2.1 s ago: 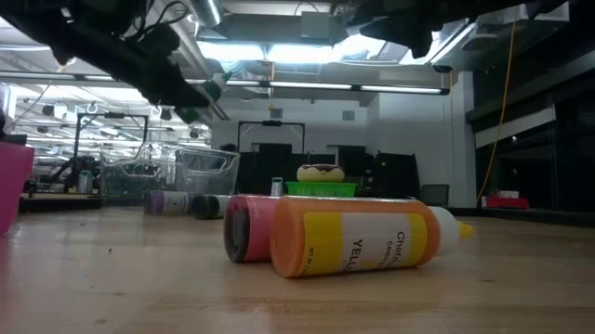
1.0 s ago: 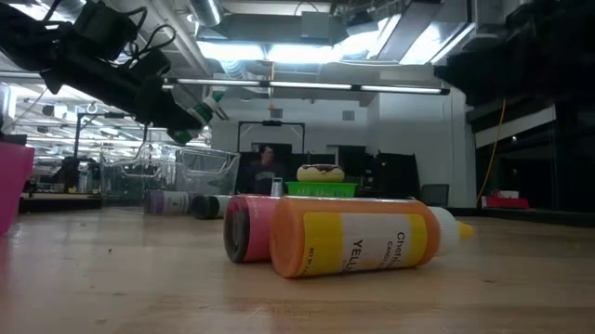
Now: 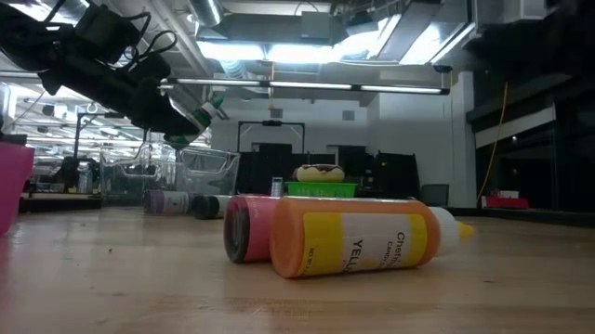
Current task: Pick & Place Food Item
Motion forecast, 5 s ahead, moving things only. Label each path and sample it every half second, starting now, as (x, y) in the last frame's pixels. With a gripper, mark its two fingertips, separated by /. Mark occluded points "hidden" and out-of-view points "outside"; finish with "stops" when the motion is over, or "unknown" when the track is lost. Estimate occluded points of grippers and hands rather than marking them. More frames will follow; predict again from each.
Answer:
green squeeze bottle: (192, 125) (175, 150) (174, 195) hidden hidden hidden hidden hidden hidden hidden hidden
pink squeeze bottle: (305, 227) (305, 227) (305, 227) (305, 227) (305, 227) (305, 227) (303, 225) (287, 161) (271, 98) (195, 111) (151, 132)
robot's left gripper: (196, 133)/(197, 132) (174, 161)/(175, 162) (181, 154)/(184, 154) (210, 80)/(197, 64) (250, 121)/(242, 104) (304, 156)/(310, 131) (296, 232)/(313, 223) (284, 241)/(289, 243) (268, 113)/(271, 112) (177, 91)/(180, 90) (153, 139)/(157, 138)
robot's right gripper: (482, 26)/(467, 38) (469, 68)/(462, 78) (470, 58)/(462, 69) (470, 58)/(462, 69) (472, 47)/(462, 59) (480, 33)/(466, 46) (491, 22)/(471, 40) stops

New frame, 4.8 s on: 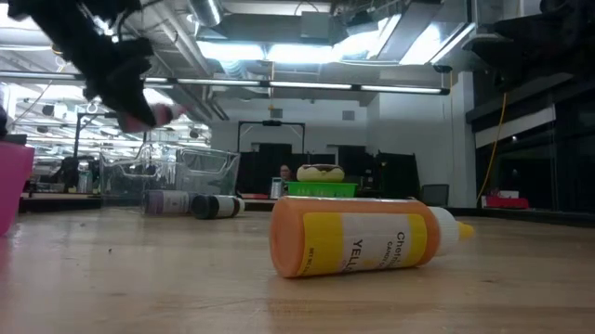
pink squeeze bottle: (149, 118) (149, 156) (144, 199) stops
yellow-orange squeeze bottle: (364, 236) (364, 236) (364, 236) (364, 236) (364, 236) (364, 236) (367, 236) (377, 240) stops
robot's left gripper: (149, 125)/(153, 125) (143, 152)/(150, 152) (164, 146)/(175, 141) (221, 49)/(215, 21) (268, 67)/(266, 35) (308, 147)/(320, 129) (315, 177)/(334, 159) (307, 225)/(330, 218) (326, 212)/(357, 197) (362, 191)/(404, 159) (371, 221)/(424, 188)

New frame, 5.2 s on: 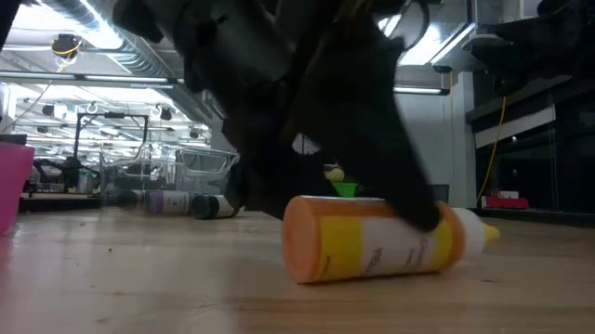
yellow-orange squeeze bottle: (383, 238) (368, 234) (332, 184) (259, 100) (185, 104) (149, 147) (153, 170) (157, 194) (158, 200) stops
robot's left gripper: (366, 251)/(421, 225) (330, 298)/(352, 303) (326, 210)/(332, 211) (268, 96)/(272, 93) (185, 102)/(189, 99) (153, 147)/(160, 144) (187, 109)/(194, 98) (206, 66)/(202, 43) (204, 139)/(209, 131) (196, 170)/(201, 172) (182, 174)/(188, 177)

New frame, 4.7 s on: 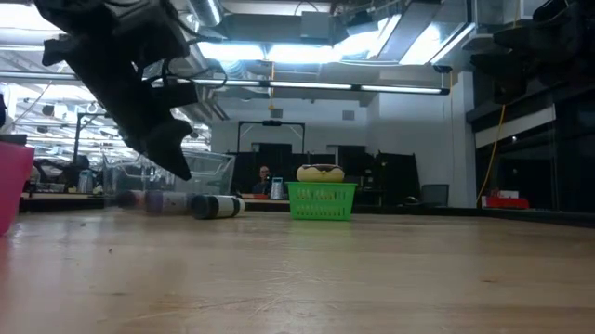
black squeeze bottle: (218, 206) (218, 206) (218, 206) (218, 206) (218, 206) (217, 206) (217, 206) (228, 206) (298, 144) (260, 101) (192, 87)
green plastic basket: (322, 200) (322, 200) (322, 200) (322, 200) (322, 200) (322, 200) (322, 200) (322, 200) (338, 201) stops
toy hot dog: (321, 173) (321, 173) (321, 173) (321, 173) (321, 173) (321, 173) (321, 173) (321, 173) (337, 174) stops
robot's left gripper: (184, 175)/(189, 178) (182, 177)/(188, 180) (218, 162)/(227, 158) (223, 191)/(239, 195) (229, 186)/(246, 191) (209, 181)/(225, 189) (205, 198)/(221, 206) (211, 215)/(223, 222) (296, 171)/(303, 168) (282, 74)/(288, 68) (182, 90)/(188, 89)

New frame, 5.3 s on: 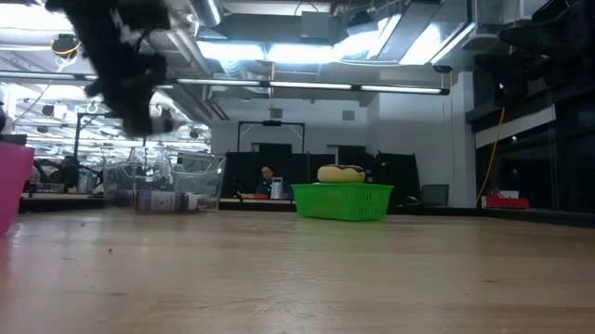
black squeeze bottle: (153, 126) (162, 173) (164, 184) stops
robot's left gripper: (144, 131)/(151, 131) (160, 131)/(173, 129) (205, 11)/outside outside outside outside outside outside (74, 27)/(16, 5) (103, 48)/(60, 31) (111, 56)/(72, 46)
robot's right gripper: (499, 30)/(475, 54) (498, 31)/(474, 54) outside/(484, 4) outside outside/(469, 3) outside outside outside (577, 12)/(520, 39) (574, 20)/(518, 47) (566, 70)/(513, 91)

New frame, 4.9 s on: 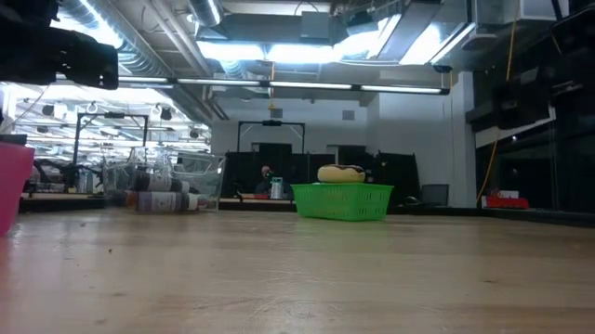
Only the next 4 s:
robot's left gripper: (111, 53)/(72, 42) (112, 66)/(73, 59) stops
robot's right gripper: (567, 63)/(513, 84) (566, 77)/(513, 95) stops

